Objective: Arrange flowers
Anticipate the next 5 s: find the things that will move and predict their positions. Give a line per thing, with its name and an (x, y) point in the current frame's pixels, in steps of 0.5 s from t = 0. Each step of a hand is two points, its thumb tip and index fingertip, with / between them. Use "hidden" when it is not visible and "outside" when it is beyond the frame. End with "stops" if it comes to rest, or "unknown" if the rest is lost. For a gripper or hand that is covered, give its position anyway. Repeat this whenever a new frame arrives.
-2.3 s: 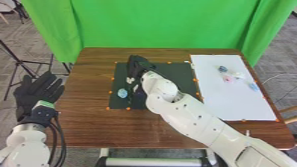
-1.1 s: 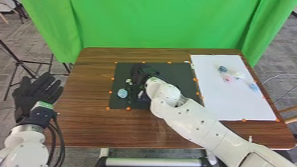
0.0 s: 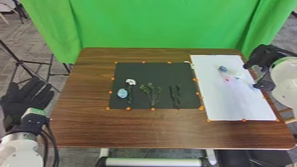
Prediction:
light blue flower: (253, 87) (253, 87) (253, 87) (253, 87) hidden hidden hidden hidden (168, 83) (163, 82) (154, 82)
left robot hand: (13, 83)/(36, 78) (17, 83)/(39, 78) (19, 83)/(42, 78) (18, 84)/(41, 79) (18, 84)/(41, 79) (19, 84)/(42, 79) (20, 83)/(43, 78) (18, 83)/(41, 78) (19, 83)/(41, 78) (21, 82)/(43, 77) (23, 81)/(45, 77)
right robot hand: (251, 67)/(244, 67) (261, 82)/(252, 85) (251, 83)/(242, 87) (260, 86)/(252, 90) (258, 89)/(252, 92) (256, 91)/(251, 94) (253, 94)/(250, 95) (244, 88)/(240, 88) (200, 85)/(196, 83) (168, 85)/(165, 83) (159, 84)/(155, 82)

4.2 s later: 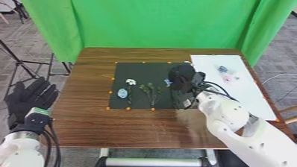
light blue flower: (168, 83) (160, 82) (151, 82) (144, 83) (145, 85) stops
pink flower: (227, 79) (227, 79) (227, 79) (227, 79) hidden (227, 79) (227, 79) (227, 79) (227, 79) hidden (220, 80)
right robot hand: (174, 86)/(170, 83) (165, 85)/(161, 82) (155, 84)/(152, 81) (148, 84)/(144, 80) (160, 77)/(153, 77) (203, 69)/(195, 71) (228, 69)/(221, 71) (230, 73)/(223, 75) (231, 77)/(225, 80) (232, 82)/(228, 84) (223, 81)/(220, 82)

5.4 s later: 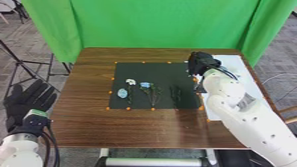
pink flower: (191, 73) (166, 79) (160, 83) (160, 85) (159, 88) stops
large white flower: (238, 74) (238, 74) (238, 74) (238, 74) (238, 74) hidden (238, 74) (238, 74) (238, 74) (238, 74) (224, 74)
left robot hand: (17, 86)/(40, 81) (20, 86)/(42, 81) (20, 86)/(42, 81) (20, 85)/(42, 80) (19, 84)/(41, 79) (14, 85)/(37, 80) (12, 84)/(34, 79) (17, 84)/(39, 78) stops
right robot hand: (194, 73)/(190, 73) (169, 79)/(165, 79) (164, 80)/(158, 80) (164, 79)/(157, 79) (164, 79)/(155, 78) (209, 56)/(200, 57) (256, 58)/(246, 61) (252, 70)/(243, 74) (245, 74)/(238, 78) (242, 77)/(237, 80) (226, 77)/(222, 79)

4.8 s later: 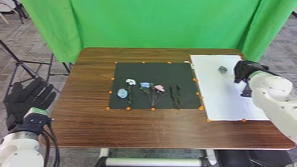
large white flower: (239, 74) (203, 74) (167, 73) (172, 80) (175, 82) (175, 84) stops
gray-blue flower: (223, 70) (223, 70) (223, 70) (223, 70) (223, 70) (223, 70) hidden hidden (223, 70) (221, 73) (211, 80)
left robot hand: (17, 83)/(39, 78) (17, 83)/(39, 78) (16, 83)/(38, 77) (16, 84)/(37, 78) (14, 84)/(35, 78) (11, 84)/(32, 78) (10, 85)/(32, 79) (18, 87)/(39, 82) (21, 86)/(42, 81) (26, 84)/(47, 80) (34, 80)/(54, 77)
right robot hand: (240, 78)/(236, 81) (205, 76)/(201, 75) (169, 73)/(165, 70) (176, 79)/(171, 75) (179, 80)/(174, 75) (180, 79)/(175, 72) (202, 74)/(194, 74) (219, 71)/(210, 72) (224, 73)/(220, 76) (224, 75)/(221, 76) (214, 81)/(211, 81)

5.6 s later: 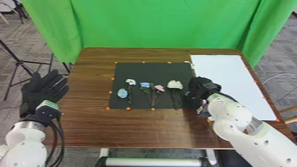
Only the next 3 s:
left robot hand: (36, 74)/(56, 71) (32, 76)/(52, 72) (27, 79)/(47, 75) (26, 79)/(47, 74) (28, 76)/(51, 71) (28, 67)/(52, 61) (26, 61)/(51, 55)
right robot hand: (193, 95)/(189, 94) (191, 94)/(187, 93) (192, 95)/(185, 95) (202, 79)/(192, 78) (219, 50)/(206, 48) (228, 35)/(212, 33) (231, 33)/(214, 32)

